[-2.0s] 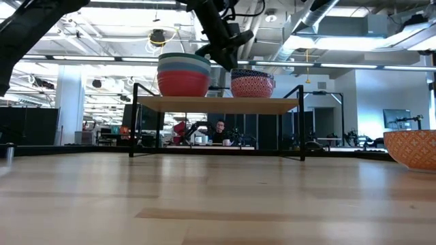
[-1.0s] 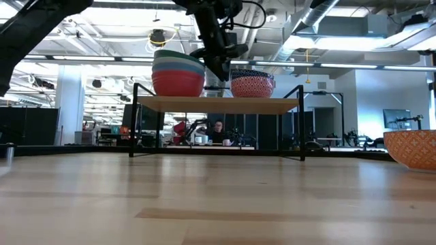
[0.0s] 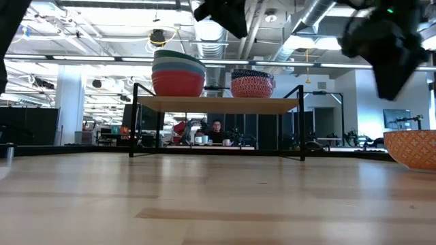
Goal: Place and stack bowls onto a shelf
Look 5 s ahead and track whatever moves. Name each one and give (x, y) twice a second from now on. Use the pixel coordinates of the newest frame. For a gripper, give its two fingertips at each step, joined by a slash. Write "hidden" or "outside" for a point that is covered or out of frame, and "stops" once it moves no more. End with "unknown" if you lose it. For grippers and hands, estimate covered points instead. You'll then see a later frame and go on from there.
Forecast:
orange patterned bowl: (424, 150) (424, 150) (399, 149) (358, 149) (305, 125) (272, 85) (262, 65) (262, 103) (232, 144) (223, 144) (215, 145)
robot's left gripper: (241, 37)/(245, 36) (220, 25)/(223, 21) (192, 35)/(197, 29) (169, 41)/(175, 35) (218, 58)/(226, 50) (229, 57)/(237, 48) (217, 70)/(226, 63) (211, 108)/(220, 103) (180, 136)/(186, 135) (170, 139)/(176, 138) (176, 136)/(182, 136)
robot's right gripper: (381, 100)/(390, 102) (422, 137)/(431, 133) (413, 149)/(420, 145) (376, 154)/(378, 154) (322, 134)/(324, 135) (286, 92)/(288, 93) (279, 74)/(281, 75) (286, 103)/(289, 104) (266, 151)/(270, 151) (255, 142)/(263, 145) (250, 134)/(263, 137)

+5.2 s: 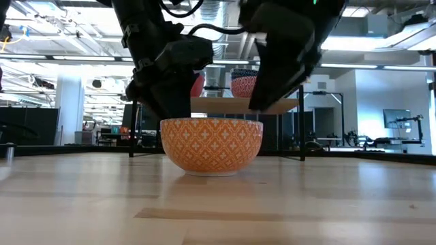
orange patterned bowl: (211, 146) (229, 109) (247, 72) (265, 35) (258, 51) (253, 61) (253, 64) (252, 66) (252, 68) stops
robot's left gripper: (178, 136)/(184, 135) (185, 142)/(191, 141) (215, 121)/(215, 121) (248, 42)/(248, 42) (239, 52)/(239, 52) (239, 64)/(239, 64) (239, 63)/(243, 62) (228, 35)/(233, 33) (213, 44)/(218, 41) (217, 45)/(223, 42) (221, 52)/(227, 50)
robot's right gripper: (250, 112)/(259, 113) (257, 68)/(265, 74) (281, 25)/(288, 37) outside/(315, 11) (304, 5)/(314, 18) (306, 9)/(317, 22) (306, 12)/(317, 24) (269, 24)/(278, 32) (262, 44)/(266, 50) (260, 59)/(263, 64) (254, 60)/(257, 65)

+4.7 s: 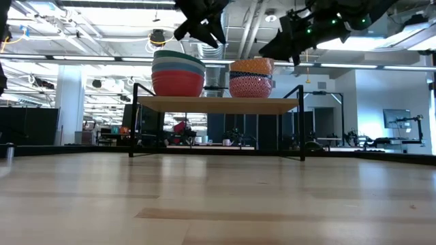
robot's left gripper: (218, 47)/(224, 44) (220, 53)/(226, 50) (220, 51)/(226, 48) (211, 38)/(217, 34) (204, 19)/(209, 11) outside outside outside (164, 22)/(166, 1) (180, 34)/(185, 15) (178, 39)/(182, 17)
robot's right gripper: (259, 50)/(262, 55) (253, 62)/(257, 67) (268, 40)/(271, 47) (306, 27)/(308, 39) (403, 57)/(404, 73) outside outside outside outside outside outside

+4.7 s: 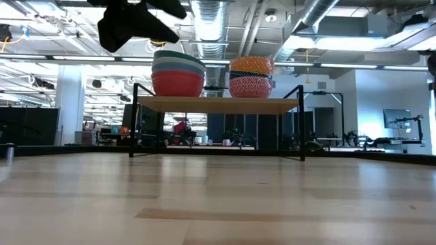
white floral bowl: hidden hidden (238, 120) (235, 127) (231, 136) (228, 145) (227, 146) (227, 146) (227, 146) (225, 145) (215, 140)
robot's left gripper: (179, 36)/(184, 16) (180, 44)/(185, 25) (173, 72)/(180, 58) (151, 97)/(161, 87) (162, 87)/(172, 76) (153, 84)/(163, 70) (163, 87)/(174, 74) (169, 120)/(182, 107) (170, 128)/(184, 118) (184, 121)/(197, 110) (186, 149)/(195, 141)
robot's right gripper: outside (411, 114)/(413, 115) (280, 123)/(282, 124) (253, 134)/(258, 135) (254, 133)/(259, 135) (255, 133)/(260, 135) (248, 130)/(262, 135) (279, 76)/(293, 85) (325, 86)/(340, 96) (321, 81)/(336, 92) (320, 83)/(334, 94)

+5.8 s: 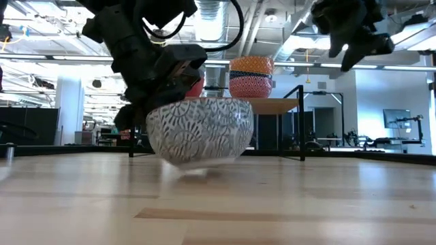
white floral bowl: (200, 132) (232, 46) (238, 19) (251, 49) (251, 58) stops
robot's left gripper: (183, 148)/(183, 148) (218, 75)/(218, 75) (227, 30)/(227, 30) (239, 51)/(239, 51) (239, 57)/(240, 56) (238, 55)/(240, 53) (238, 56)/(240, 54) (237, 22)/(238, 22) outside outside outside
robot's right gripper: (329, 59)/(341, 73) (346, 53)/(356, 64) (339, 52)/(349, 63) (336, 54)/(345, 63) (336, 53)/(345, 63) (336, 53)/(345, 63) (334, 54)/(343, 64) (295, 30)/(301, 42) outside outside outside

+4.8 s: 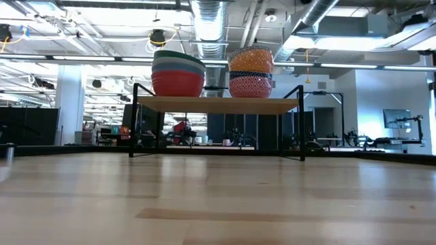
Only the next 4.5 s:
robot's left gripper: outside outside (179, 2)/(179, 2) (169, 16)/(169, 16) (133, 22)/(133, 22) (112, 25)/(112, 25) (106, 50)/(106, 50) (111, 61)/(111, 61) (109, 69)/(109, 69) (110, 69)/(110, 69)
robot's right gripper: outside outside outside outside (349, 2)/(349, 2) (358, 18)/(358, 18) (352, 41)/(352, 41) (352, 54)/(352, 54) (352, 58)/(352, 59) (352, 61)/(351, 62)

